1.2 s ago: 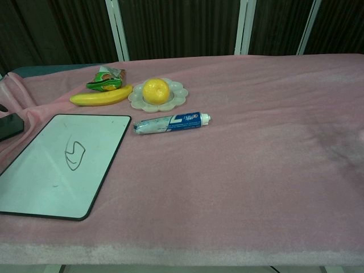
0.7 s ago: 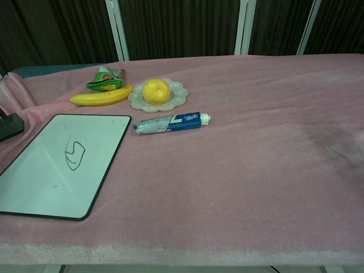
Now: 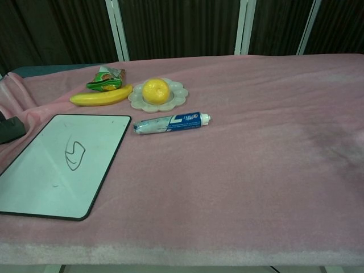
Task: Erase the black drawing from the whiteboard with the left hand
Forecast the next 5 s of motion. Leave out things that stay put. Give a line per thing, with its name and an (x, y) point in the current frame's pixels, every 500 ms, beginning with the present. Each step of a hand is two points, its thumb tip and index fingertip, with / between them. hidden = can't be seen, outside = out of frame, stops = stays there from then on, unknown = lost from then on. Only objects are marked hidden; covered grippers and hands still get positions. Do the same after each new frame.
black whiteboard eraser: (4, 131) (6, 122) (20, 146) (44, 168) (62, 159) (65, 144) (68, 134) (73, 147) (67, 164) hidden hidden
left five-fingered robot hand: (0, 140)/(6, 121) (0, 132)/(8, 109) (3, 157)/(27, 129) (22, 179)/(55, 150) (44, 169)/(72, 144) (51, 152)/(73, 129) (56, 142)/(75, 120) (58, 157)/(81, 133) (47, 176)/(79, 148) outside outside

